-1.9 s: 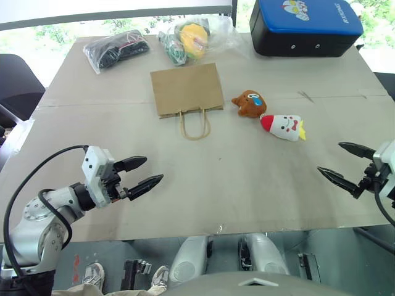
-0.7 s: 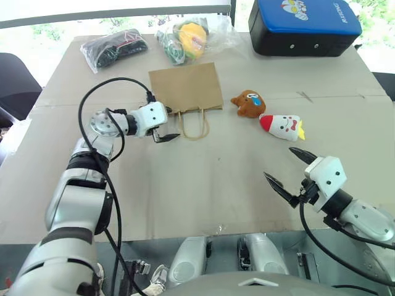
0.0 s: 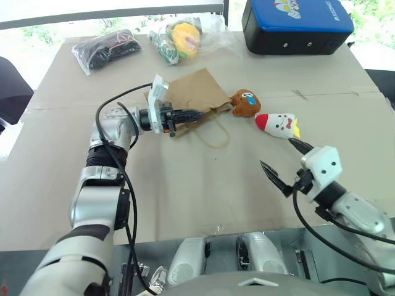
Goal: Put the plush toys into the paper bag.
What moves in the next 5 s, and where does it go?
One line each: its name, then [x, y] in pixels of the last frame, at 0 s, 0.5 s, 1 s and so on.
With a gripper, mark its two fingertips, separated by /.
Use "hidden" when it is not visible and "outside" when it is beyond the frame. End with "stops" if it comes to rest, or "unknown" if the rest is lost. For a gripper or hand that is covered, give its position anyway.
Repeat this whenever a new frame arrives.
brown paper bag: [188, 101] [187, 138] [186, 136] [186, 133] [182, 133] [176, 141] [182, 146] [169, 141] [163, 125] [167, 123] [164, 122]
left gripper: [202, 113]/[205, 115] [217, 115]/[218, 117] [214, 111]/[216, 113] [212, 108]/[214, 110] [207, 111]/[209, 112] [202, 115]/[204, 116] [208, 115]/[210, 116] [201, 94]/[203, 96] [161, 47]/[164, 48] [161, 72]/[164, 73] [154, 72]/[157, 73]
right gripper: [288, 139]/[260, 161] [219, 137]/[217, 140] [217, 138]/[215, 141] [214, 139]/[213, 142] [209, 142]/[209, 145] [195, 145]/[195, 147] [199, 144]/[199, 148] [186, 147]/[186, 151] [176, 148]/[175, 153] [198, 131]/[195, 143] [276, 112]/[268, 123]

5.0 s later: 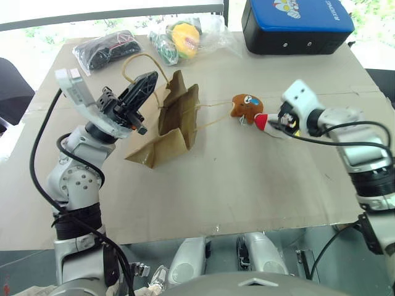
brown paper bag: [164, 122] [171, 125] [178, 127] [185, 129] [182, 129] [179, 128] [180, 131] [182, 134] [174, 138] stops
brown plush toy: [248, 107] hidden hidden hidden hidden [249, 76] [234, 77] [210, 114] [187, 131] stops
white and red rocket plush toy: [276, 125] [245, 124] [214, 123] [197, 125] [193, 126] [188, 127] [186, 129] [183, 134] [171, 139] hidden [180, 141]
left gripper: [154, 72]/[157, 73] [166, 72]/[169, 73] [177, 72]/[180, 73] [177, 74]/[180, 75] [162, 76]/[165, 77] [147, 77]/[150, 78] [151, 77]/[155, 78] [144, 88]/[147, 90] [142, 95]/[146, 96] [139, 102]/[143, 103] [136, 88]/[139, 89]
right gripper: [276, 112]/[268, 123] [241, 112]/[234, 122] [205, 113]/[201, 122] [198, 112]/[197, 120] [224, 94]/[223, 101] [251, 75]/[249, 82] [236, 73]/[233, 83] [208, 110]/[208, 120] [184, 125]/[189, 139] [188, 116]/[198, 139] [232, 109]/[226, 122]

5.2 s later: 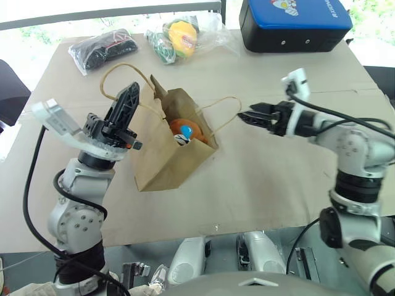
brown paper bag: [172, 137] [179, 122] [188, 104] [224, 121] [248, 128] [253, 129] [258, 130] [259, 130] [257, 127] [258, 122] [240, 121]
brown plush toy: [187, 132] [187, 118] [188, 101] [223, 121] [251, 134] [253, 137] [256, 141] [256, 139] [249, 127] [247, 113] [230, 112]
white and red rocket plush toy: [180, 141] hidden hidden hidden hidden hidden [269, 142] [270, 142] hidden hidden hidden
left gripper: [135, 83]/[138, 83] [140, 62]/[143, 64] [145, 37]/[147, 39] [166, 84]/[172, 91] [176, 111]/[186, 122] [193, 111]/[202, 124] [210, 111]/[218, 126] [214, 113]/[222, 130] [219, 122]/[230, 143] [228, 126]/[241, 142] [202, 125]/[212, 139]
right gripper: [249, 107]/[237, 115] [211, 79]/[204, 85] [184, 39]/[181, 45] [222, 68]/[214, 80] [257, 93]/[245, 109] [274, 109]/[262, 123] [290, 126]/[278, 137] [285, 141]/[271, 151] [254, 150]/[250, 154] [238, 142]/[235, 147] [259, 137]/[252, 147]

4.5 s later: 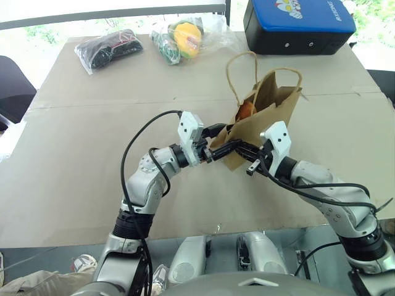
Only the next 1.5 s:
brown paper bag: [258, 122] [240, 121] [222, 119] [214, 118]
brown plush toy: [247, 113] [230, 112] [212, 111] [202, 109]
left gripper: [228, 126]/[241, 142] [202, 125]/[212, 139] [175, 124]/[183, 135] [144, 131]/[152, 141]
right gripper: [238, 142]/[235, 147] [259, 137]/[252, 147] [279, 132]/[269, 147] [305, 130]/[293, 149]

